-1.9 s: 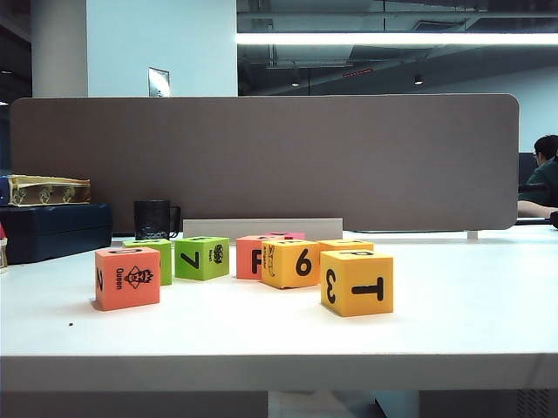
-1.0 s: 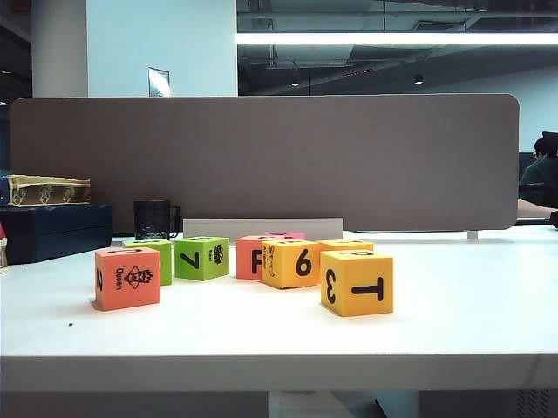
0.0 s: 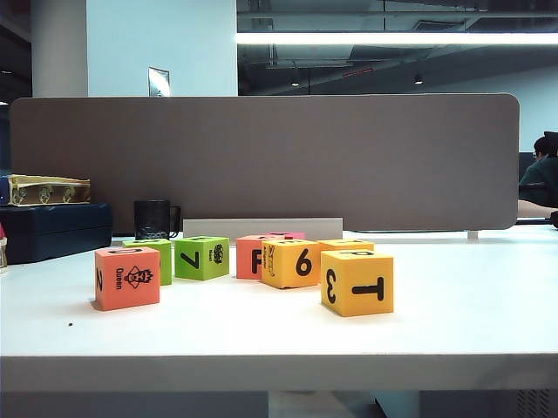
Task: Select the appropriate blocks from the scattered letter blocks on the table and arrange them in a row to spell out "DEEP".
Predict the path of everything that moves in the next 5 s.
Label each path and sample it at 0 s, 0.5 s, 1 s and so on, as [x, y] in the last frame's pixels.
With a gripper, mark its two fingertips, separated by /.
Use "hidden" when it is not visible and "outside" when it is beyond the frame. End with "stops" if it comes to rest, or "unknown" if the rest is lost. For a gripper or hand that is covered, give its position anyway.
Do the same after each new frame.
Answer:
robot's left gripper: outside outside outside [10, 31]/[11, 30] [28, 86]/[29, 85] [76, 81]/[77, 81] [118, 123]/[119, 123] [110, 157]/[142, 147] [105, 228]/[145, 220] [100, 245]/[137, 247] [104, 263]/[138, 266]
robot's right gripper: outside outside outside outside [399, 26]/[399, 27] [396, 63]/[397, 64] [395, 50]/[396, 51] [405, 64]/[406, 65] [393, 60]/[394, 61] [375, 73]/[377, 74] [375, 74]/[376, 75]

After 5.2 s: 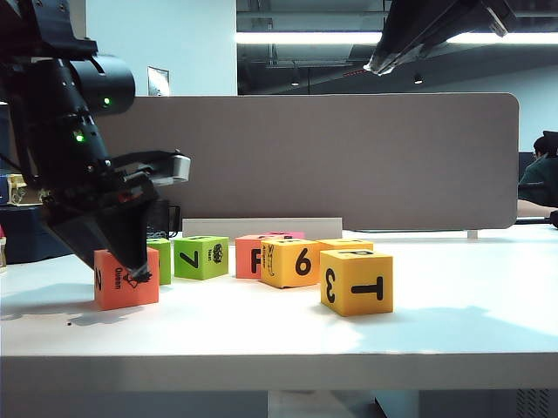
coral letter D block: [127, 279] [127, 276] [119, 273] [126, 279] [129, 279] [132, 279] [139, 279] [148, 279] stops
robot's left gripper: [109, 276]/[142, 280] [105, 283]/[150, 275] [84, 297]/[141, 281] [81, 298]/[153, 276] [85, 266]/[149, 255] [102, 265]/[165, 244] [101, 268]/[166, 243] [103, 269]/[170, 237] [125, 207]/[183, 183] [177, 187]/[218, 175] [179, 219]/[222, 217]
robot's right gripper: [376, 75]/[377, 75] [375, 74]/[376, 75] [374, 73]/[375, 74] [374, 73]/[375, 74] [374, 73]/[375, 74] [373, 72]/[374, 73] [373, 72]/[374, 73] [371, 70]/[372, 71] [370, 70]/[371, 71] [380, 43]/[380, 44] [363, 48]/[364, 48]

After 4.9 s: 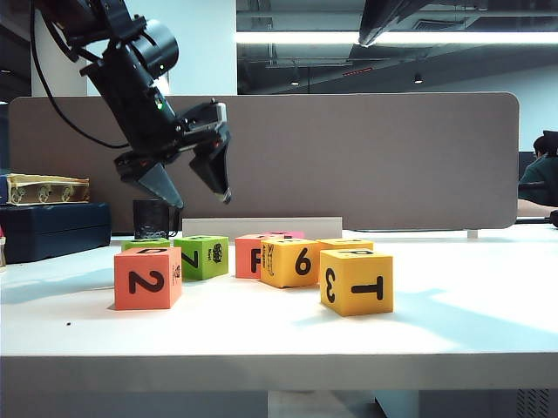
green letter E block: [201, 258] [201, 258] [200, 257] [200, 257] [201, 257] [210, 201] [220, 194] [225, 215] [230, 238] [230, 258] [229, 277]
robot's left gripper: [183, 207]/[227, 201] [181, 247]/[219, 247] [193, 215]/[224, 210] [185, 242]/[224, 237] [187, 252]/[213, 250] [196, 193]/[223, 183] [192, 198]/[226, 182] [228, 201]/[266, 197] [216, 224]/[255, 223] [213, 266]/[255, 264] [183, 275]/[255, 274]
robot's right gripper: [363, 48]/[364, 48] [364, 48]/[365, 49] [363, 48]/[364, 48] [362, 47]/[363, 48] [363, 47]/[364, 48] [363, 47]/[364, 48] [362, 47]/[364, 48] [363, 48]/[364, 48] [369, 52]/[370, 53] [374, 55]/[375, 55] [373, 55]/[375, 55]

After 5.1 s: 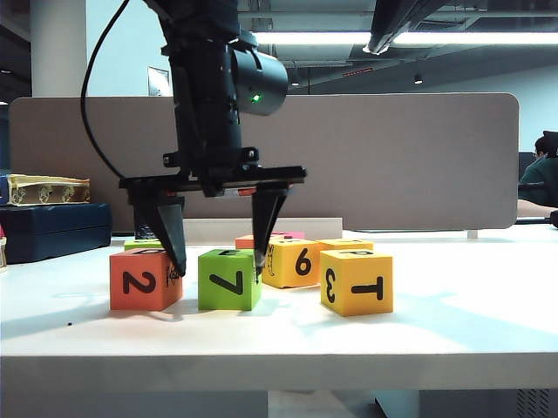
yellow letter E block with alligator: [290, 264] [290, 264] [290, 264] [290, 264] [291, 264] [292, 264] [295, 209] [299, 221] [275, 227] [289, 201] [294, 202]
yellow letter P block with 3 and T: [357, 282] [357, 282] [357, 282] [357, 282] [357, 282] [357, 282] [357, 282] [356, 282] [343, 274] [359, 281] [361, 282]
robot's left gripper: [186, 274]/[258, 272] [217, 223]/[280, 218] [251, 203]/[295, 208] [256, 252]/[297, 264] [264, 253]/[303, 266] [270, 254]/[298, 262] [272, 205]/[306, 205] [271, 217]/[313, 215] [247, 221]/[290, 224] [265, 198]/[308, 197] [266, 199]/[312, 196]
robot's right gripper: [373, 55]/[375, 55] [374, 55]/[375, 55] [388, 57]/[389, 58] [395, 54]/[396, 54] stops

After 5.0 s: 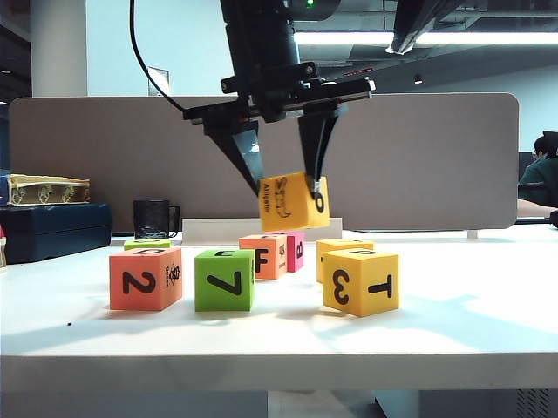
yellow letter E block with alligator: [294, 202] [289, 215] [287, 253] [287, 271] [293, 281] [298, 280] stops
yellow letter P block with 3 and T: [361, 282] [361, 282] [365, 282] [373, 281] [373, 281] [373, 281] [373, 281] [373, 281] [373, 281] [373, 281] [383, 280]
robot's left gripper: [266, 199]/[311, 197] [253, 213]/[300, 213] [269, 239]/[317, 234] [258, 263]/[310, 259] [271, 264]/[336, 255] [203, 153]/[254, 164] [178, 3]/outside outside outside stops
robot's right gripper: [398, 54]/[399, 55] [398, 54]/[399, 55] [403, 56]/[404, 57] [405, 57]/[406, 58] [405, 57]/[406, 58] [432, 63]/[433, 63] [419, 140]/[421, 140] [376, 207]/[425, 215] [357, 254]/[425, 265] [344, 265]/[410, 274] [378, 281]/[413, 280]

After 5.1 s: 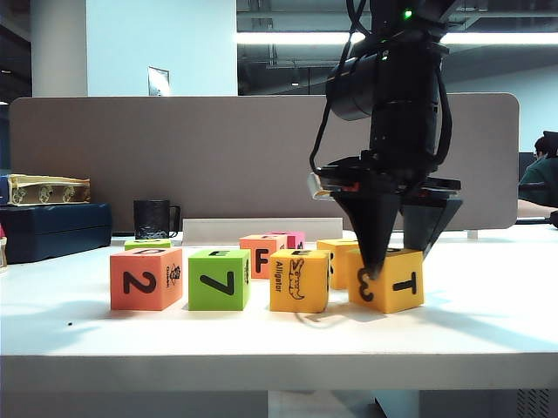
yellow letter P block with 3 and T: [385, 280] [419, 267] [398, 270] [375, 273] [370, 283] stops
robot's left gripper: outside outside outside outside outside outside outside outside outside [89, 80]/[101, 78] [68, 157]/[76, 157]
robot's right gripper: [384, 281]/[418, 278] [420, 268]/[446, 263] [416, 267]/[422, 265] [393, 267]/[391, 265] [389, 273]/[387, 269] [381, 265]/[382, 259] [374, 223]/[382, 222] [403, 222]/[409, 221] [428, 220]/[428, 220] [426, 221]/[427, 221] [436, 263]/[436, 263]

